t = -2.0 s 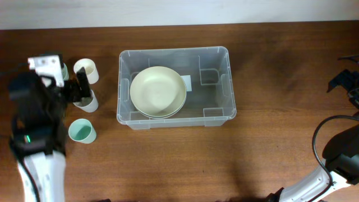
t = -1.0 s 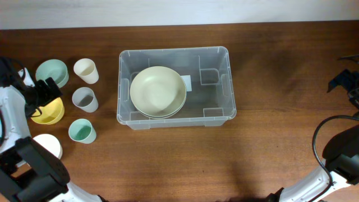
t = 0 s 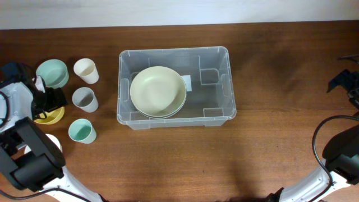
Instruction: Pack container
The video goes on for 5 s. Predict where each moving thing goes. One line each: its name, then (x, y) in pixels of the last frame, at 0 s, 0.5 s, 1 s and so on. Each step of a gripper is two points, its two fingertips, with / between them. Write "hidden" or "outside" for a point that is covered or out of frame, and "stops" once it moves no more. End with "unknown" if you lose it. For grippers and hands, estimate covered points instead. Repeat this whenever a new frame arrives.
yellow bowl: (47, 109) (47, 109) (47, 109) (46, 109) (50, 107) (103, 95) (155, 82) (198, 73) (203, 75) (207, 77) (205, 79)
robot's left gripper: (39, 115)/(65, 103) (43, 112)/(70, 104) (47, 116)/(71, 109) (56, 113)/(61, 112) (48, 103)/(48, 103) (54, 40)/(54, 40) (184, 51)/(184, 51) (206, 82)/(206, 83) (210, 81)/(210, 81) (212, 86)/(212, 86) (210, 87)/(210, 87)

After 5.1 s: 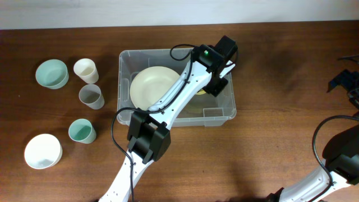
robot's left gripper: (211, 88)/(211, 88) (208, 91)/(213, 95) (200, 67)/(214, 77) (77, 38)/(108, 29) (22, 82)/(41, 59) (29, 95)/(44, 73) (35, 99)/(49, 77) (36, 100)/(50, 79) (41, 96)/(51, 80) (42, 94)/(50, 81) (44, 90)/(48, 83)

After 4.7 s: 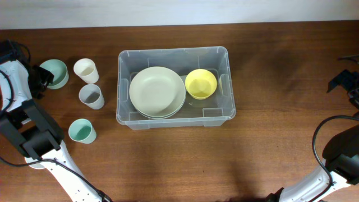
mint green bowl: (52, 74) (44, 76) (36, 79) (36, 53) (76, 36) (166, 60) (202, 74) (202, 78) (200, 81) stops
robot's left gripper: (43, 92)/(49, 82) (45, 88)/(47, 85) (40, 89)/(40, 89) outside (99, 34)/(99, 34) (186, 62)/(186, 62) (187, 70)/(187, 70) (187, 73)/(188, 73) (186, 73)/(193, 74) (191, 73)/(191, 73) (188, 72)/(188, 72)

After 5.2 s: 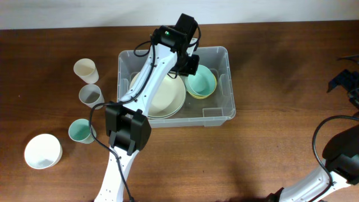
robot's left gripper: (188, 73)/(188, 73) (188, 74)/(188, 74) (188, 76)/(188, 76) (166, 56)/(182, 59) (77, 40)/(98, 32) (12, 105)/(26, 83) (22, 167)/(24, 138) (42, 176)/(43, 149) (47, 177)/(47, 151) (52, 177)/(51, 154) (52, 168)/(51, 164)

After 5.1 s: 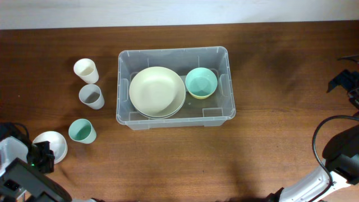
white bowl: (49, 148) (32, 98) (86, 61) (189, 60) (199, 74) (200, 75) (201, 79) stops
robot's left gripper: (51, 165)/(51, 165) (26, 143)/(26, 143) (87, 47)/(87, 47) (184, 65)/(184, 65) (184, 75)/(184, 75) (185, 75)/(185, 75) (184, 76)/(186, 76) (179, 78)/(191, 78) (126, 39)/(157, 36) (62, 66)/(95, 55) (57, 96)/(86, 84)

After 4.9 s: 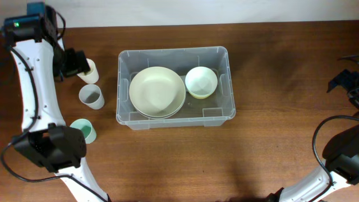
grey cup: (91, 97) (91, 97) (92, 97) (91, 97) (82, 100) (112, 93) (152, 82) (192, 72) (207, 92) (204, 103) (196, 101)
robot's left gripper: (55, 88)/(86, 76) (63, 98)/(91, 88) (70, 102)/(95, 95) (85, 98)/(85, 98) (75, 103)/(75, 103) (43, 105)/(44, 105) (44, 48)/(44, 48) (182, 65)/(182, 65) (198, 95)/(199, 95) (195, 100)/(195, 100) (186, 95)/(186, 95)

